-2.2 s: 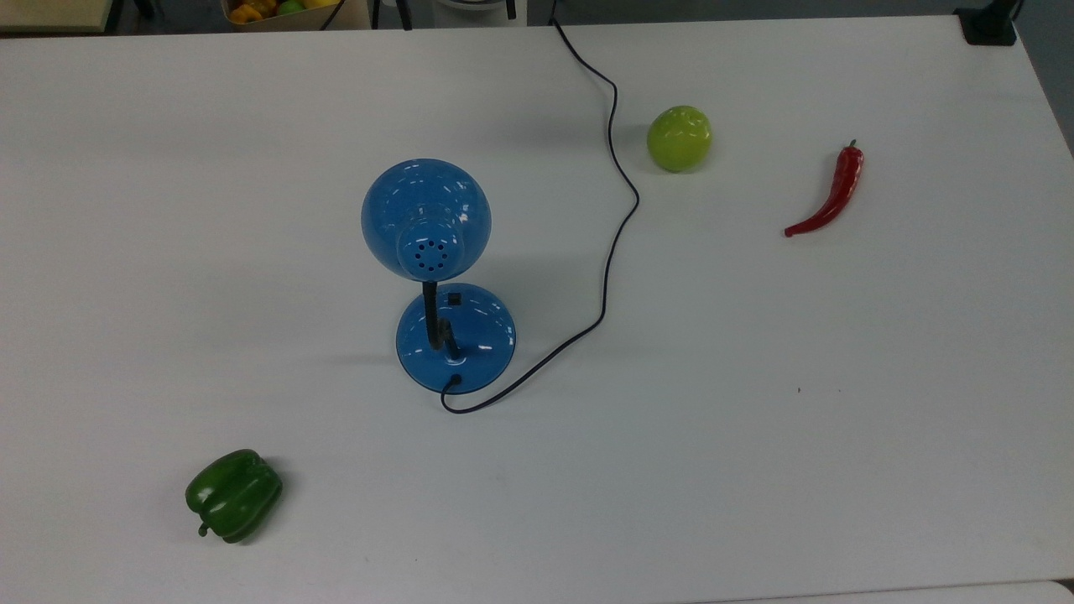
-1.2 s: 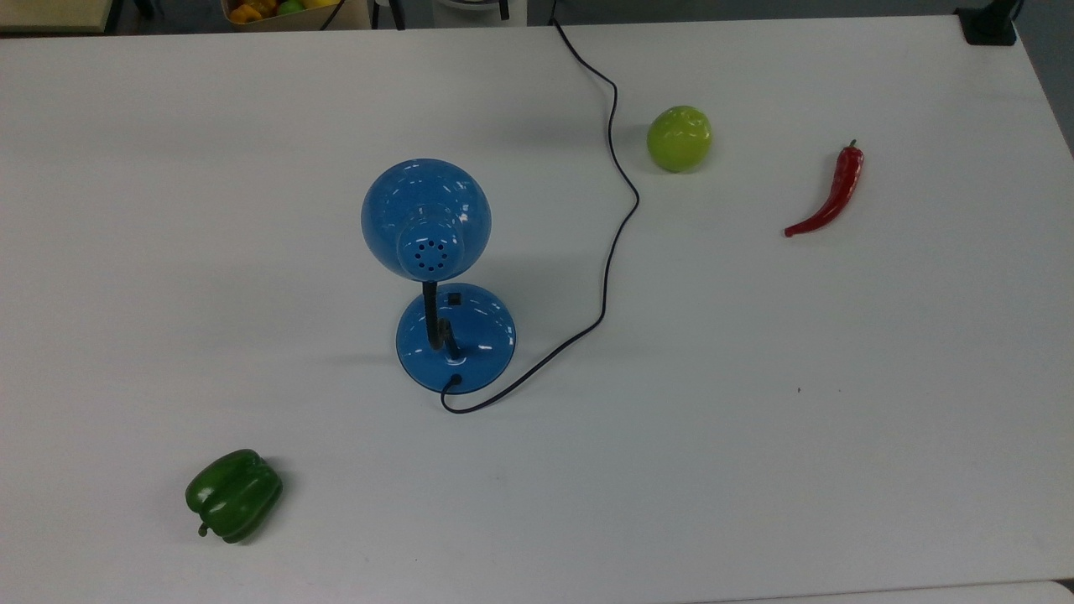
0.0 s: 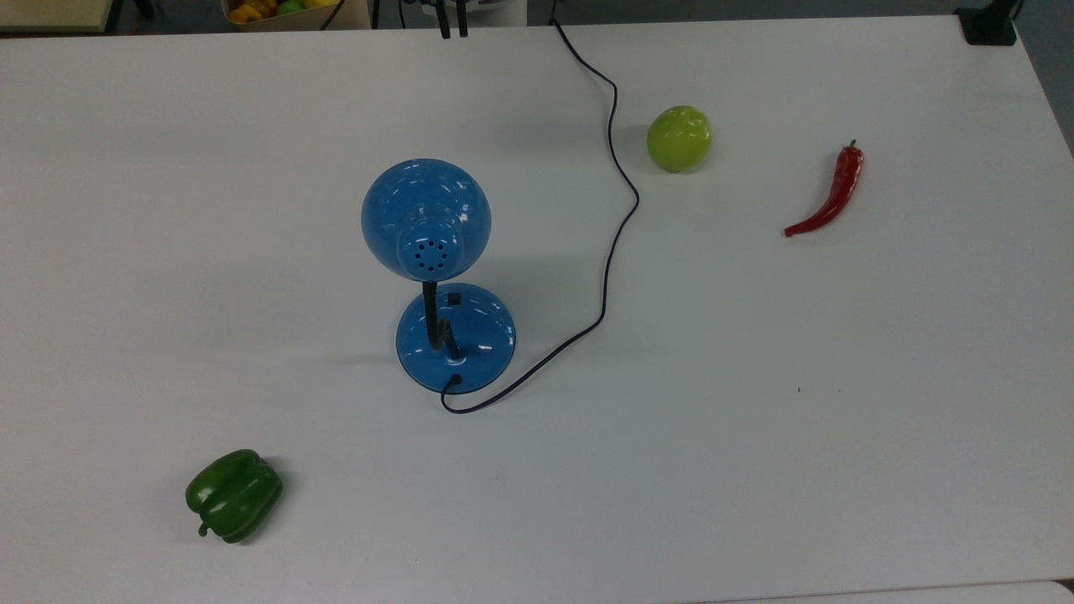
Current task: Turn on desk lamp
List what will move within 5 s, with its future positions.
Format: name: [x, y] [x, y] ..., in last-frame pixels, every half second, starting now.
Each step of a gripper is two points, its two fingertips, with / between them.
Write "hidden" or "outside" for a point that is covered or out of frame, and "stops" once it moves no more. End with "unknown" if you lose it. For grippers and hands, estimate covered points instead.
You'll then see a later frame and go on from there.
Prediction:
black robot gripper: [446, 35]/[463, 34] [452, 44]/[461, 44] [445, 84]/[453, 84] [451, 144]/[458, 144] [457, 206]/[464, 206] [465, 244]/[472, 244] [462, 271]/[468, 271] [459, 291]/[465, 291] [455, 304]/[461, 304] stops

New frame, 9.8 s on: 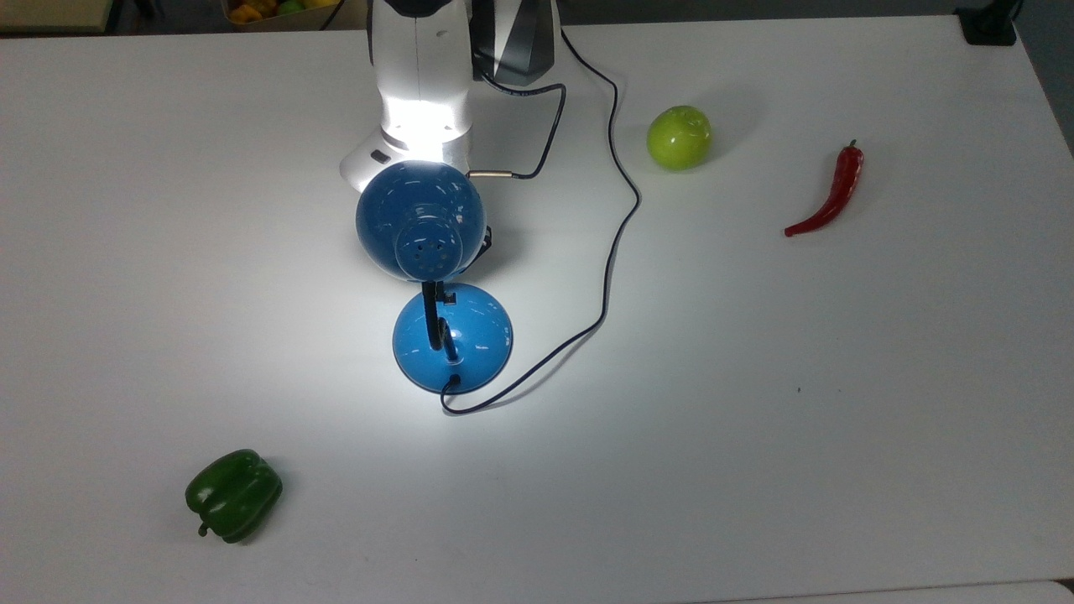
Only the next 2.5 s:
black robot gripper: [436, 300]/[443, 300] [434, 257]/[440, 257] [426, 175]/[440, 175] [412, 73]/[478, 69] outside [408, 13]/[512, 5]

